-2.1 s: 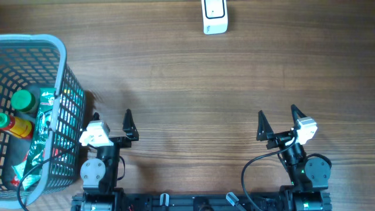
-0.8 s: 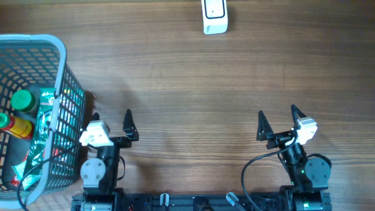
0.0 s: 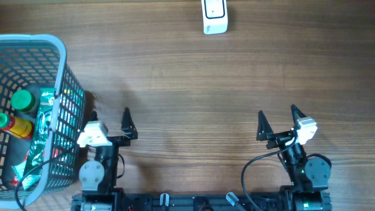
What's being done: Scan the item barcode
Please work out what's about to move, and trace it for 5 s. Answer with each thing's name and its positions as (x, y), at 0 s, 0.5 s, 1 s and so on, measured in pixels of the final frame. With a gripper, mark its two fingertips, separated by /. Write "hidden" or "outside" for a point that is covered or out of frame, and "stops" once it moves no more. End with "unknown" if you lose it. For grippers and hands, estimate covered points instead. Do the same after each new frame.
red sauce bottle with yellow label and green cap: (16, 126) (16, 126) hidden hidden (16, 126) (16, 126) (14, 123) (12, 118) (10, 68) (63, 52) (152, 79)
robot's left gripper: (96, 111)/(126, 108) (103, 88)/(137, 96) (56, 53)/(100, 47) (19, 69)/(49, 41) outside outside/(3, 106) (3, 134)/(7, 112) (3, 128)/(5, 117) outside (98, 50)/(104, 43) (139, 72)/(149, 67)

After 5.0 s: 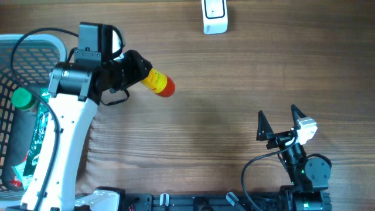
red sauce bottle with yellow label and green cap: (152, 79) (141, 81) (142, 90) (155, 90) (173, 91) hidden hidden (173, 96) stops
robot's left gripper: (139, 72)/(149, 67) (125, 75)/(136, 69) (123, 87)/(134, 81) (142, 77)/(153, 74) (161, 79)/(172, 77) (171, 82)/(182, 79) (157, 95)/(182, 81) (107, 49)/(139, 28) outside (6, 111)/(26, 82) outside/(30, 91)

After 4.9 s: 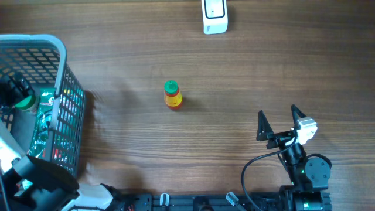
green 3M gloves packet: (42, 131) (42, 131) (42, 131) (30, 107) (29, 82) (81, 62) (181, 77) (222, 83) (222, 98) (223, 113) (224, 117)
robot's left gripper: outside/(29, 87) (24, 117)/(51, 105) (41, 124)/(63, 115) (45, 113)/(46, 113) (3, 61)/(4, 61) (83, 62)/(84, 63) (187, 71)/(187, 72) (233, 66)/(234, 66) (221, 84)/(222, 84) (212, 94)/(221, 94) (212, 91)/(224, 90)

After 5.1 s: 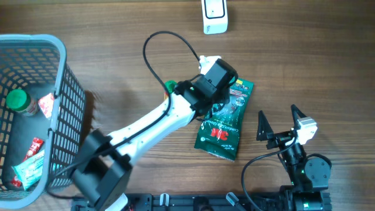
small jar with green lid: (22, 103) (22, 103) (22, 103) (22, 103) (22, 103) (23, 103) (23, 103) hidden hidden hidden (159, 110)
robot's left gripper: (213, 87)/(225, 87) (199, 61)/(231, 77) (50, 57)/(89, 39) outside (12, 115)/(17, 85) (8, 110)/(21, 83) (15, 110)/(26, 91) outside (27, 33)/(46, 17) (128, 51)/(153, 53) (136, 99)/(157, 101)

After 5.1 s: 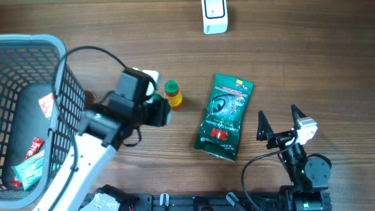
small jar with green lid: (159, 110) (204, 114) hidden hidden hidden hidden (197, 114) stops
small red and white pack: (49, 105) (49, 105) (49, 105) (49, 105) (49, 105) (49, 105) (49, 105) (49, 105) (49, 105) (47, 93) (46, 78)
robot's left gripper: (147, 105)/(167, 108) (192, 110)/(209, 118) (193, 107)/(209, 114) (190, 105)/(211, 115) (189, 83)/(219, 96) (72, 51)/(111, 39) (12, 93)/(24, 63) (45, 117)/(53, 95) (39, 120)/(47, 103) (46, 107)/(46, 107) (25, 94)/(25, 94)

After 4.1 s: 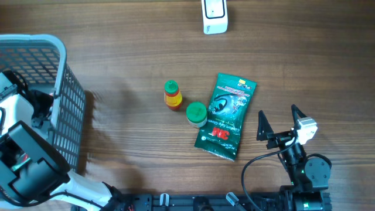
small red and white pack: (49, 105) (47, 90) (46, 75) (44, 60) (152, 70) (218, 81) (238, 95) (234, 99) stops
robot's left gripper: (39, 120)/(48, 104) (46, 107)/(47, 107) (20, 90)/(20, 90) (37, 61)/(37, 61) (150, 62)/(150, 62) (240, 74)/(240, 74) (231, 88)/(232, 88) (229, 93)/(239, 92) (220, 66)/(241, 71) (170, 42)/(204, 44) (65, 43)/(106, 26)

